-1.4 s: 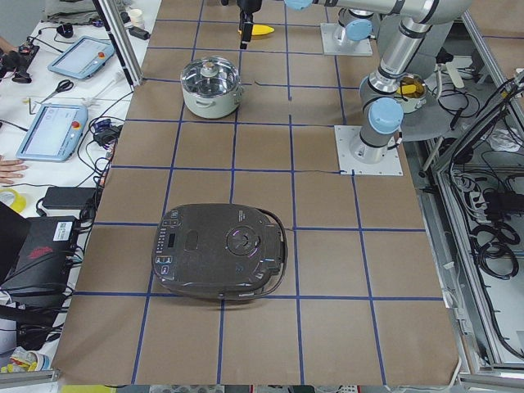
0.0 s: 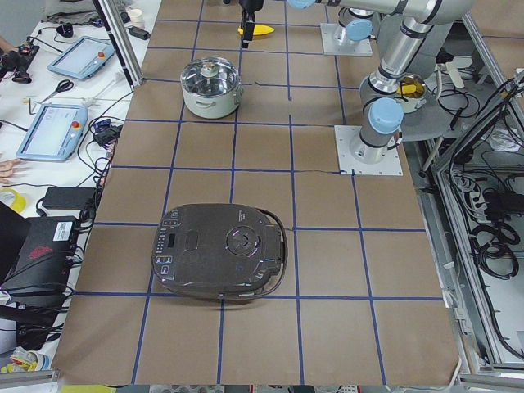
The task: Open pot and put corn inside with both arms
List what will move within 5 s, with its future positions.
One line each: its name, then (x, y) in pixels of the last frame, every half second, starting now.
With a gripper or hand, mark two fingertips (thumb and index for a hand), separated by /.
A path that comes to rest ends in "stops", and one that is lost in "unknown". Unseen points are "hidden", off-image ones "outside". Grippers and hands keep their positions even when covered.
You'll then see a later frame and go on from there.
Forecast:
right gripper: (245, 48)/(246, 43) (246, 49)/(247, 43) (247, 49)/(248, 43) (247, 49)/(249, 43) (247, 48)/(248, 42) (246, 47)/(248, 41) (246, 51)/(247, 45) (245, 55)/(247, 50) (235, 61)/(237, 55) (223, 67)/(224, 61) (210, 73)/(211, 66)
human hand: (2, 158)/(20, 160) (5, 150)/(18, 153) (7, 142)/(16, 146) (12, 133)/(18, 137) (18, 124)/(25, 125) (25, 116)/(32, 114) outside outside outside outside outside

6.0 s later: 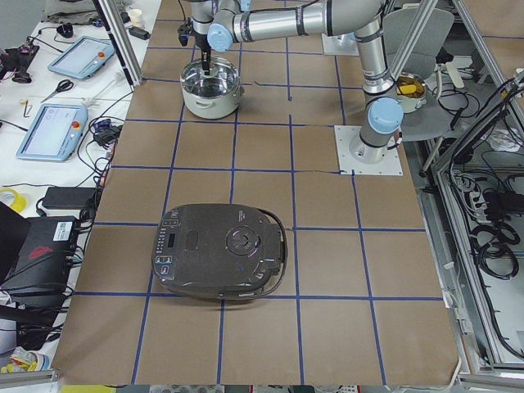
glass pot lid: (210, 75) (214, 88) (217, 101) (221, 115) (224, 131) (227, 148) (230, 165) (232, 170) stops
yellow corn cob: hidden hidden hidden (216, 51) (214, 62) (213, 74) (211, 86) stops
right gripper: (206, 75)/(207, 70) (209, 87)/(210, 82) (212, 100)/(212, 94) (215, 112)/(215, 106) (220, 129)/(220, 123) (224, 146)/(225, 140) (229, 163)/(229, 156) (228, 166)/(229, 158) (222, 159)/(223, 151) (224, 111)/(224, 103) (234, 81)/(234, 74)
left gripper: (253, 33)/(253, 28) (240, 40)/(240, 35) (228, 47)/(228, 42) (215, 54)/(215, 49) (211, 57)/(212, 51) (207, 59)/(208, 54) (204, 62)/(205, 56) (215, 43)/(216, 37) (227, 8)/(228, 4) outside outside

